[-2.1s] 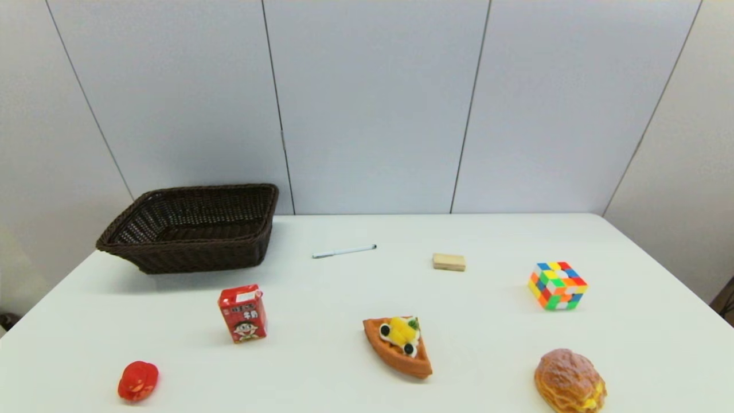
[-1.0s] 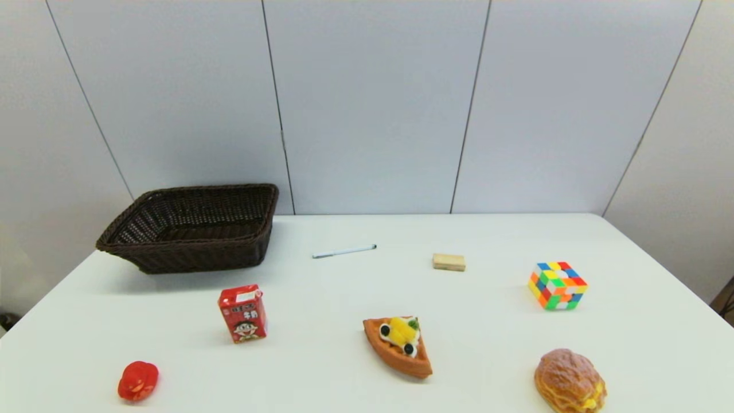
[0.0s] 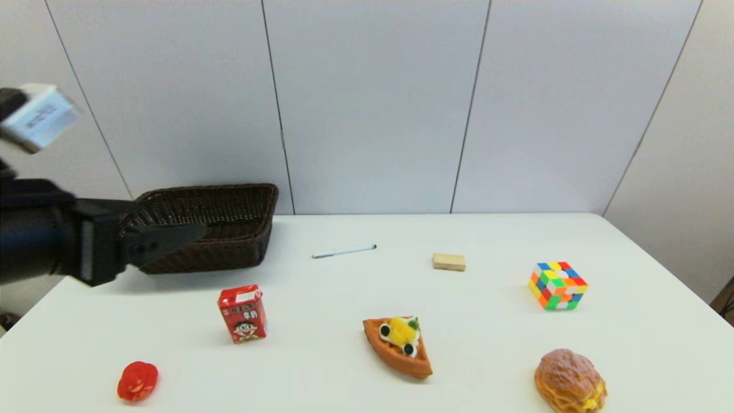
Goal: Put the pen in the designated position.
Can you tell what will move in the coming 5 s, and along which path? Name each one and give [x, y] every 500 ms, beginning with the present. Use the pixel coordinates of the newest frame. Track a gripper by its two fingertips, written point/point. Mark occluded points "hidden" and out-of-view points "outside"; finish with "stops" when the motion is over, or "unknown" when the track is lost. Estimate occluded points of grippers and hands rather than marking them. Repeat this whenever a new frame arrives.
robot's left gripper: [139, 204]/[206, 229] [292, 203]/[331, 247] [319, 229]/[336, 274] [320, 230]/[328, 273] [325, 214]/[336, 255] [341, 215]/[353, 254] [344, 223]/[356, 260] [345, 215]/[358, 250] [350, 214]/[365, 247] [351, 219]/[366, 251] [348, 219]/[364, 250]

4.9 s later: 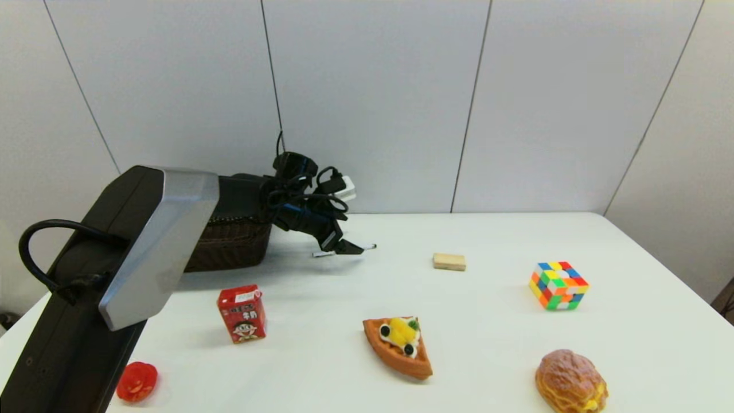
robot's left gripper: [349, 218]/[365, 250] [342, 226]/[360, 256] [340, 228]/[357, 259] [338, 231]/[356, 262] [340, 229]/[359, 257] [340, 230]/[360, 257] [343, 237]/[363, 264] [343, 237]/[363, 264] [346, 241]/[359, 260] [352, 249]/[352, 250] [351, 247]/[352, 248]

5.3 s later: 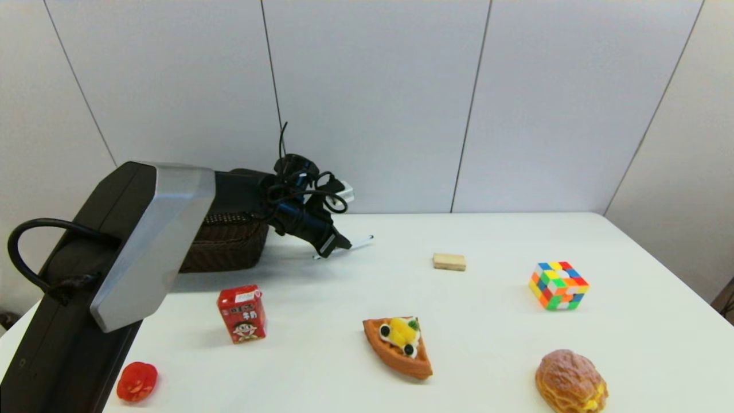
thin white pen: [344, 247] [344, 238] [354, 235] [384, 253] [413, 271] [439, 290] [451, 279] [456, 284] [455, 290] [453, 287] [456, 276]
robot's left gripper: [351, 243]/[352, 244] [352, 234]/[352, 235] [363, 231]/[364, 232] [398, 236]/[399, 237] [424, 269]/[424, 271] [449, 291]/[450, 293] [464, 274]/[464, 276] [466, 288]/[467, 290] [465, 292]/[465, 294] [462, 286]/[462, 288] [464, 276]/[464, 278]

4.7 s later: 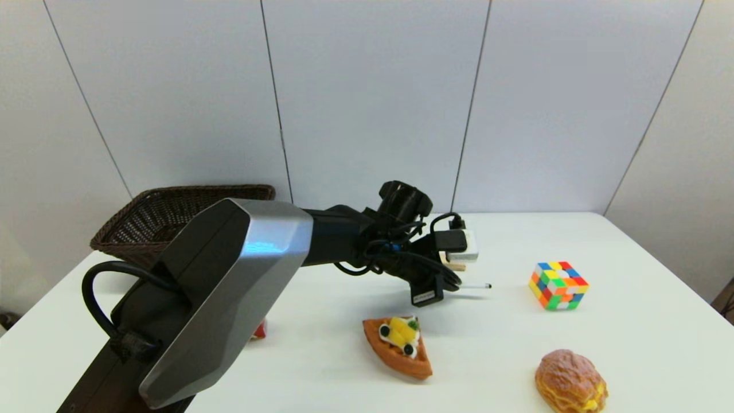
robot's left gripper: [461, 285]/[461, 287] [462, 275]/[462, 277] [458, 278]/[459, 280] [455, 269]/[457, 287] [451, 250]/[457, 289] [410, 187]/[422, 237] [295, 150]/[325, 211] [91, 215]/[139, 292] outside/[67, 395] outside outside

